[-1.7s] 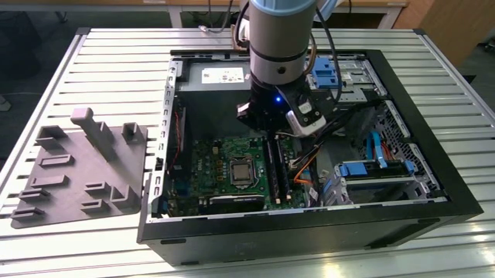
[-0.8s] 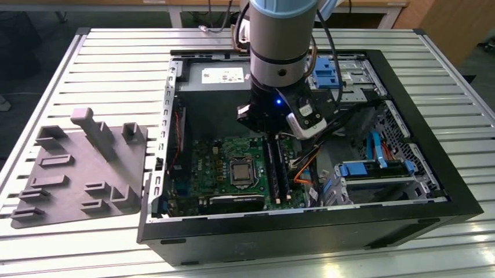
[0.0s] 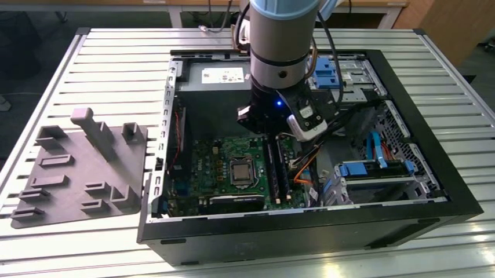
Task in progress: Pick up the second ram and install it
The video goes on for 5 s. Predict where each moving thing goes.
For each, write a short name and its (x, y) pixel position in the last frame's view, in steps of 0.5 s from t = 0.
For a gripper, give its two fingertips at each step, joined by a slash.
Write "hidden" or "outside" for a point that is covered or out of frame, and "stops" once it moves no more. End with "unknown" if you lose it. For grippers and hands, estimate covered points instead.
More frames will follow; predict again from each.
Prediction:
gripper: (272, 142)/(272, 142) (272, 143)/(272, 143) (272, 144)/(272, 144) (273, 146)/(272, 146) (273, 148)/(272, 148) (273, 149)/(273, 149) (273, 150)/(273, 150) (273, 151)/(273, 151) (274, 152)/(273, 152) stops

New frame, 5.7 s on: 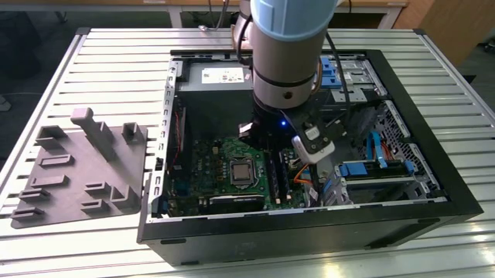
gripper: (275, 158)/(274, 158) (275, 159)/(275, 159) (275, 161)/(275, 161) (275, 162)/(275, 162) (276, 164)/(275, 164) (276, 166)/(276, 166) (276, 167)/(276, 167) stops

